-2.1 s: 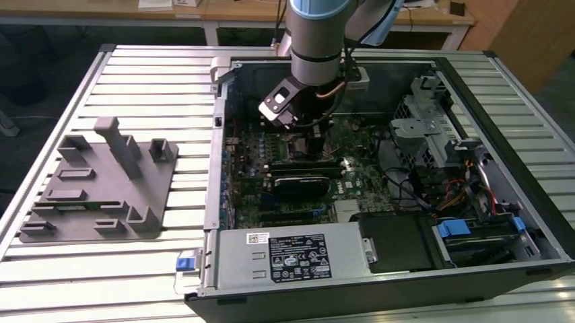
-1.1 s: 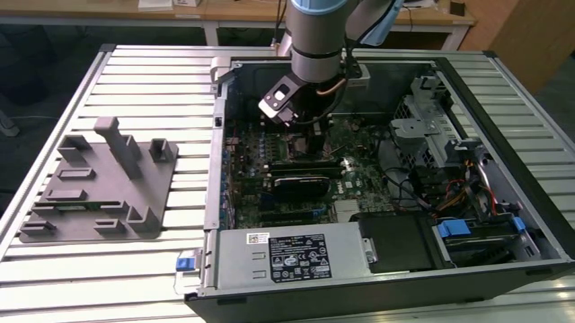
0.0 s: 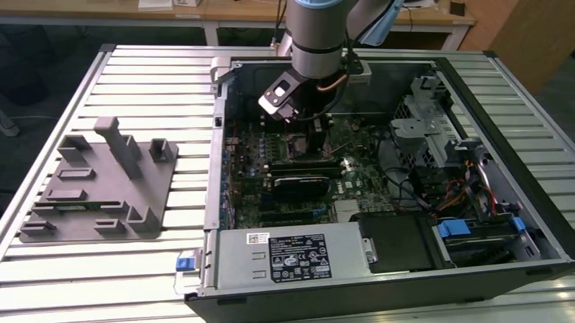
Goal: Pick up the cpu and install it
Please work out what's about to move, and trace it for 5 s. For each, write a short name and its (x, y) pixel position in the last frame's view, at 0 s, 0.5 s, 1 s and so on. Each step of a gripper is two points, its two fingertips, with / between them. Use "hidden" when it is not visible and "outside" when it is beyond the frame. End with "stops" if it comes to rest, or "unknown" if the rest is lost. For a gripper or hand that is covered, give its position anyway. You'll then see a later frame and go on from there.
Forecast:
gripper: (311, 153)/(308, 134) (311, 153)/(308, 134) (310, 149)/(308, 139) (309, 146)/(309, 142) stops

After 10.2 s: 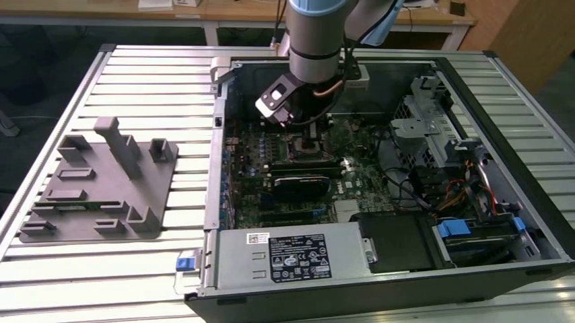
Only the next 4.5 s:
gripper: (307, 146)/(307, 146) (307, 147)/(307, 146) (307, 147)/(307, 146) (307, 147)/(307, 146) (307, 147)/(307, 146) (307, 146)/(307, 146) (307, 145)/(307, 144) (308, 141)/(308, 141) (309, 136)/(308, 135) (309, 130)/(309, 130)

